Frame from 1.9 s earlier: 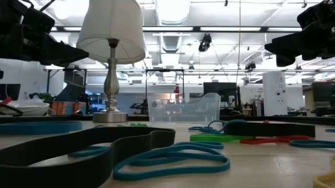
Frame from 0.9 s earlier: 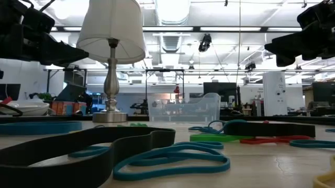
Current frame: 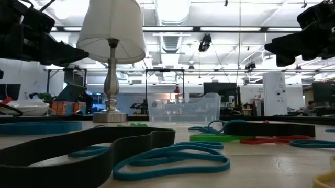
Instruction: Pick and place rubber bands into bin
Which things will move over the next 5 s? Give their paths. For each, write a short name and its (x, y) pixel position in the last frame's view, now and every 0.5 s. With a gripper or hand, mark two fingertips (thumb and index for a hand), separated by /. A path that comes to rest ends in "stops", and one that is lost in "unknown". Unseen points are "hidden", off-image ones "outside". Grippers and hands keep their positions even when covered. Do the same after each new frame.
wide blue rubber band: (38, 127) (38, 127) (38, 127) (38, 127) (38, 127) (38, 127) (38, 127) (41, 127) (50, 124) (70, 114) (140, 58)
robot's left gripper: (88, 63)/(84, 62) (88, 62)/(84, 60) (90, 35)/(87, 32) (91, 31)/(88, 29) (96, 31)/(92, 29) (92, 74)/(88, 76) (92, 88)/(88, 89) (85, 123)/(80, 125) (79, 127)/(79, 127) (111, 97)/(111, 97) (164, 31)/(164, 31)
robot's right gripper: (272, 43)/(265, 47) (271, 31)/(265, 37) (272, 22)/(265, 30) outside/(267, 5) (261, 5)/(254, 11) (227, 29)/(223, 32) (216, 29)/(211, 31) (227, 33)/(221, 36) (230, 36)/(224, 38) (229, 34)/(224, 38) (234, 30)/(229, 33)

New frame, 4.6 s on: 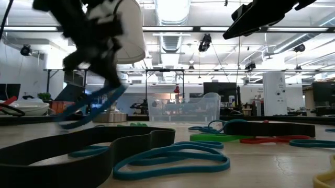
wide blue rubber band: (91, 107) (152, 46) (177, 79) (180, 95) (183, 111) (185, 120) stops
wide black rubber band: (269, 130) (269, 130) (269, 130) (269, 130) (269, 130) (269, 130) (269, 130) (269, 130) (269, 130) (269, 127) (238, 90)
robot's left gripper: (124, 84)/(124, 84) (168, 27)/(168, 27) (184, 58)/(184, 58) (186, 75)/(186, 75) (179, 75)/(181, 80) (177, 78)/(177, 83) (144, 48)/(139, 52) (90, 2)/outside (75, 7)/(58, 1) (73, 10)/(55, 5) (71, 21)/(54, 17)
robot's right gripper: (229, 34)/(224, 38) (236, 28)/(230, 32) (238, 27)/(231, 32) (238, 28)/(232, 32) (238, 28)/(232, 32) (239, 29)/(232, 33) (255, 63)/(245, 66) (253, 102)/(246, 102) (243, 124)/(238, 123) (242, 128)/(241, 128) (224, 66)/(224, 66)

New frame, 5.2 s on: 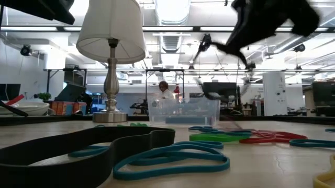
wide black rubber band: (222, 72) (210, 40) (186, 68) (187, 84) (183, 93) (184, 117) stops
wide black rubber band: hidden hidden hidden hidden hidden hidden hidden hidden (16, 118) (89, 86) (151, 63)
robot's left gripper: (71, 21)/(54, 17) (71, 32)/(53, 30) (69, 59)/(51, 61) (70, 59)/(52, 61) (70, 58)/(52, 60) (32, 88)/(12, 89) (9, 115)/outside outside (17, 114)/(17, 114) (100, 51)/(100, 51) (165, 33)/(165, 33)
robot's right gripper: (225, 51)/(225, 51) (202, 22)/(202, 22) (184, 52)/(184, 52) (186, 70)/(186, 70) (186, 73)/(188, 72) (182, 69)/(182, 70) (190, 45)/(184, 47) outside/(207, 6) outside outside outside

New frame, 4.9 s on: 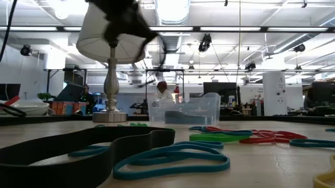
wide black rubber band: (148, 60) (161, 76) (174, 92) (183, 105) (186, 112) stops
human hand: outside outside outside (53, 105)/(59, 105) (52, 112)/(58, 113) outside outside outside outside outside outside
robot's left gripper: (154, 37)/(154, 37) (178, 45)/(178, 45) (184, 77)/(184, 77) (183, 81)/(184, 84) (181, 70)/(181, 73) (130, 22)/(122, 19) (78, 9)/(61, 4) (76, 14)/(59, 11) (77, 15)/(60, 12) (77, 17)/(60, 14) (77, 18)/(60, 16)
robot's right gripper: outside outside outside outside outside outside (164, 39)/(157, 42) (144, 108)/(136, 106) (144, 120)/(137, 118) (142, 126)/(138, 125) (143, 128)/(140, 127)

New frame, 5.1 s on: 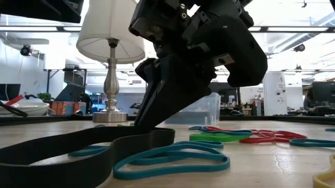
wide black rubber band: (81, 155) (79, 154) (103, 129) (128, 105) (151, 84) (168, 84) (178, 102) (181, 113) stops
thin teal rubber band: (172, 162) (172, 162) (181, 158) stops
robot's left gripper: (77, 20)/(60, 17) (77, 21)/(60, 19) (77, 21)/(60, 19) (77, 21)/(60, 19) (77, 21)/(60, 19) (77, 22)/(60, 19) (77, 21)/(60, 19) (77, 21)/(60, 19) (71, 67)/(53, 69) (56, 97)/(37, 99) (1, 135)/outside
robot's right gripper: (143, 128)/(140, 127) (145, 132)/(145, 132) (137, 88)/(137, 88) (149, 13)/(149, 13) (159, 25)/(159, 25) (172, 62)/(172, 62) (183, 88)/(183, 88) (185, 94)/(188, 93) (193, 49)/(191, 52) (240, 23)/(229, 30) (251, 7)/(237, 16)

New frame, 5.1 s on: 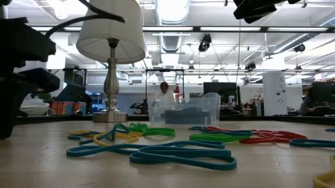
yellow rubber band: hidden hidden hidden hidden hidden (81, 91) (118, 76) (161, 66) (178, 75) (181, 96) (182, 109)
robot's left gripper: outside outside outside outside outside (69, 85)/(69, 85) (123, 48)/(123, 48) (169, 43)/(169, 43) (179, 56)/(179, 56) (180, 88)/(180, 88) (168, 80)/(168, 82)
robot's right gripper: (251, 7)/(237, 16) (249, 4)/(236, 13) (249, 6)/(237, 14) (250, 7)/(238, 16) (250, 8)/(238, 17) (249, 7)/(237, 16) (249, 7)/(237, 16) (250, 8)/(238, 17) (250, 9)/(238, 17) (251, 10)/(238, 18) (258, 32)/(246, 39)

